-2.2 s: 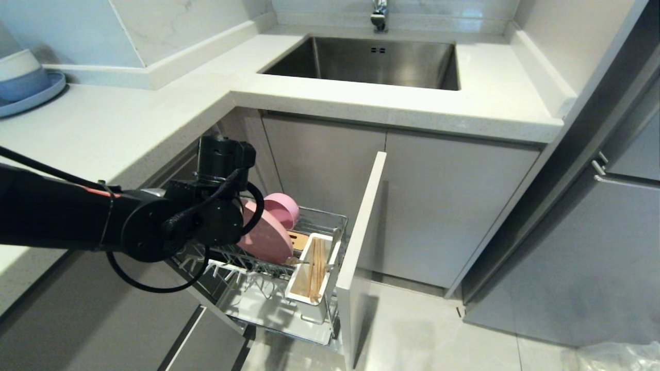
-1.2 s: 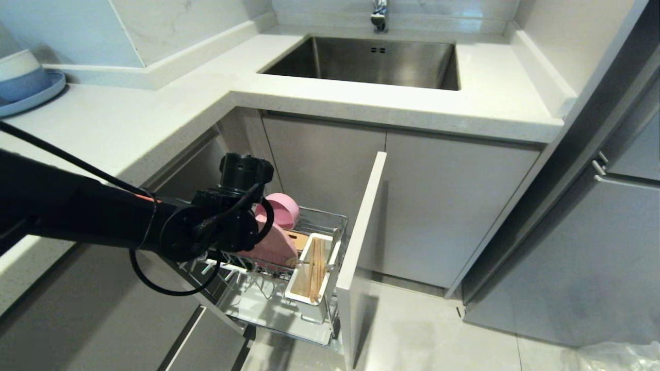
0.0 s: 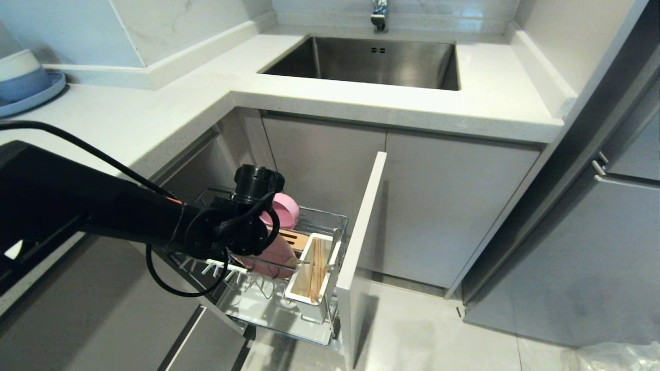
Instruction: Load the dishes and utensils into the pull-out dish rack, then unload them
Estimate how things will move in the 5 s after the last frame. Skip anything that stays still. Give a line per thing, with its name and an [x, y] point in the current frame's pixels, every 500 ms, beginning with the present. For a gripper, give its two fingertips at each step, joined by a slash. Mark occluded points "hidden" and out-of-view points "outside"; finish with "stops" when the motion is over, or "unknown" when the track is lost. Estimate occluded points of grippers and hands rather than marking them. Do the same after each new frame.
robot's left gripper: [236, 218]/[236, 216] [235, 220]/[236, 218] [234, 221]/[235, 219] [234, 223]/[234, 221] [233, 223]/[234, 222] [232, 226]/[233, 224] [228, 241]/[237, 213] [227, 248]/[241, 208] [225, 237]/[237, 196] [233, 201]/[233, 200] [229, 138]/[230, 137]

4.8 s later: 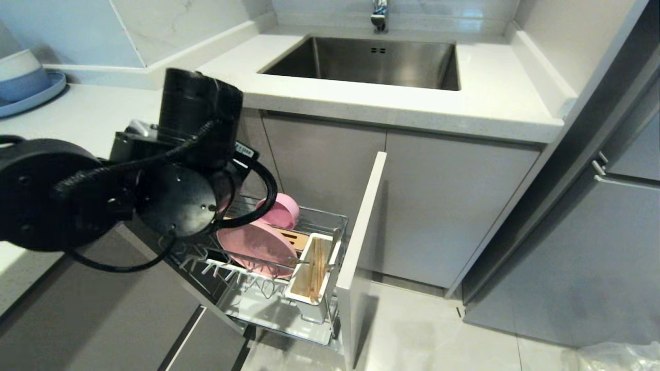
robot's left gripper: [231, 169]/[232, 168] [184, 84]/[185, 83] outside outside outside outside outside outside outside stops

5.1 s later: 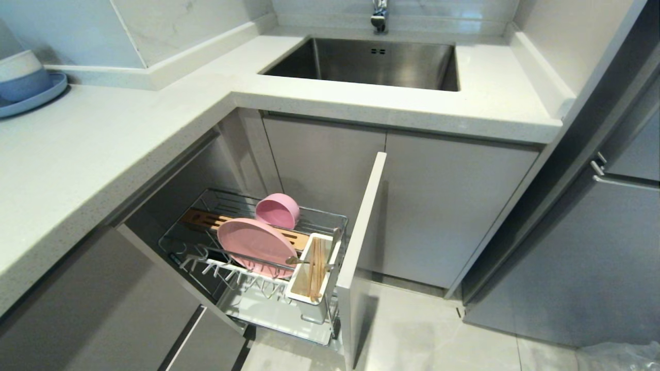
robot's left gripper: outside outside outside outside outside outside outside [97, 84]/[98, 83] [207, 159]/[208, 158] [238, 169]/[239, 168] [247, 203]/[247, 203]

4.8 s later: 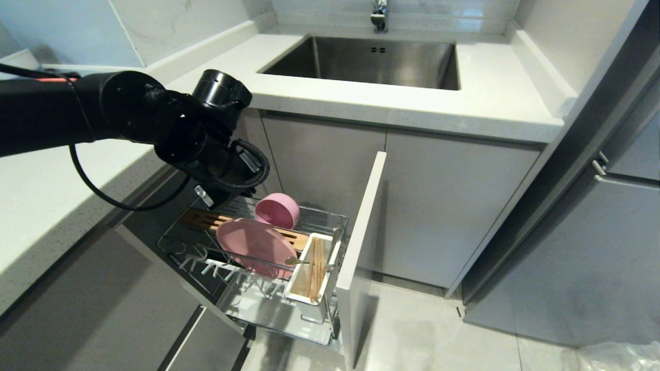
pink plate: [257, 248] [257, 248] [257, 248] [257, 248] [257, 248] [257, 248] [256, 248] [253, 248] [246, 240] [236, 221] [188, 177]
robot's left gripper: [249, 190]/[250, 189] [246, 206]/[246, 206] [232, 221]/[256, 202] [233, 236]/[268, 208] [241, 242]/[276, 212] [241, 247]/[277, 217] [249, 241]/[269, 224] [256, 235]/[263, 229] [253, 226]/[259, 220] [247, 208]/[253, 203] [245, 188]/[251, 181]

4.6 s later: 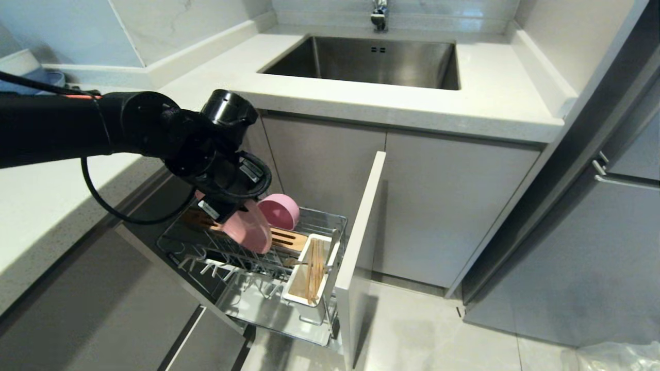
pink plate: [234, 217] [177, 166] [120, 115] [74, 74] hidden hidden hidden hidden hidden hidden hidden
robot's left gripper: [246, 204]/[252, 199] [247, 185]/[253, 178] [223, 140]/[230, 129] outside outside outside outside outside outside/[5, 152] outside outside

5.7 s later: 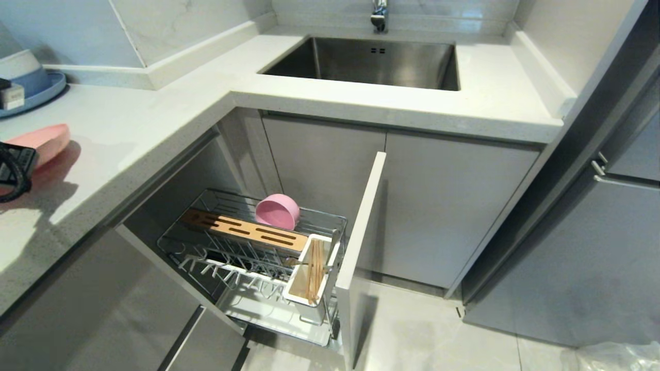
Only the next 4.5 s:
robot's left gripper: outside/[16, 187] outside/[30, 170] outside/[31, 138] [4, 121]/[20, 114] [103, 94]/[103, 93] [196, 162]/[197, 161] [236, 204]/[237, 203] [242, 224]/[263, 204] [248, 222]/[276, 194] [256, 217]/[285, 188]

